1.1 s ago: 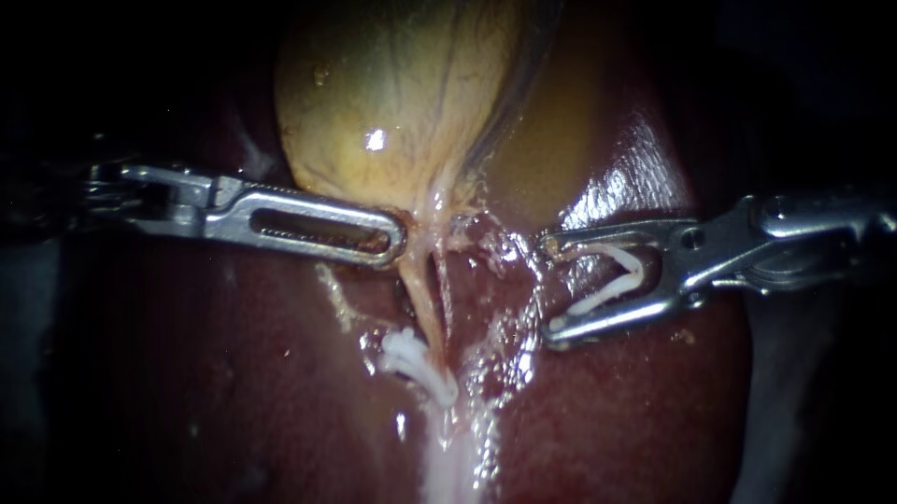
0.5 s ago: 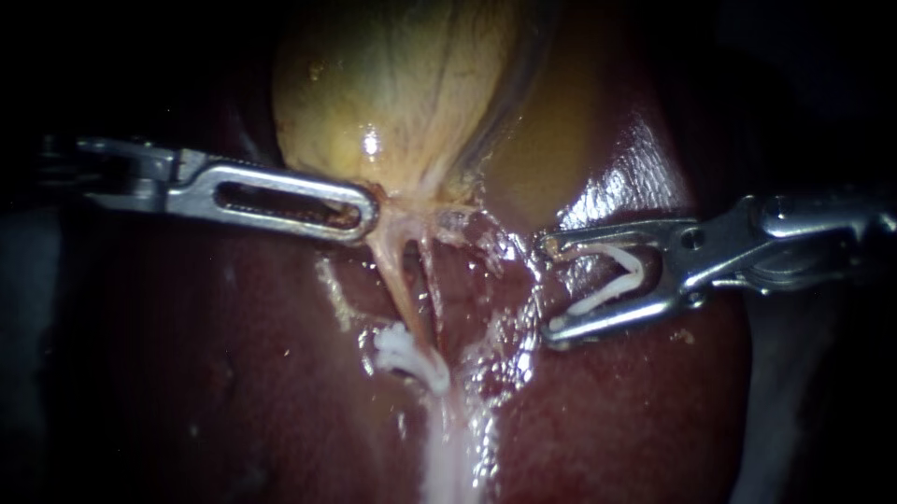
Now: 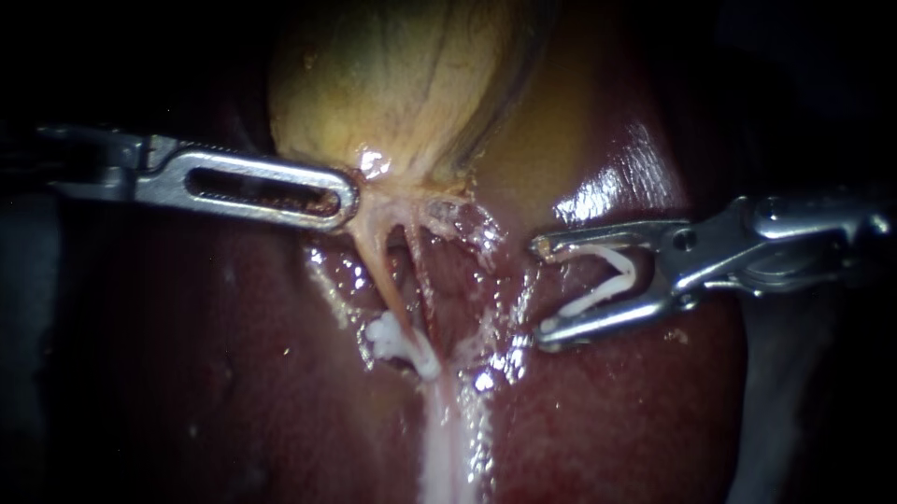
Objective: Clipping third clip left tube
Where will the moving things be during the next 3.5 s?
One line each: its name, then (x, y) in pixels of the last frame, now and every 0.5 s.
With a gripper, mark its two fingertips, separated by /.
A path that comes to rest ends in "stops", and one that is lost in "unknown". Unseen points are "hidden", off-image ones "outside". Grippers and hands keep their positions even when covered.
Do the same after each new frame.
white surgical clip: (590, 284) (521, 285) (462, 288) (412, 292) (370, 292) (351, 290) (346, 279) (341, 269)
right gripper: (533, 245)/(537, 339) (472, 247)/(465, 337) (420, 251)/(403, 338) (377, 257)/(353, 337) (334, 259)/(312, 334) (305, 260)/(289, 327) (296, 258)/(289, 305) (288, 257)/(289, 283)

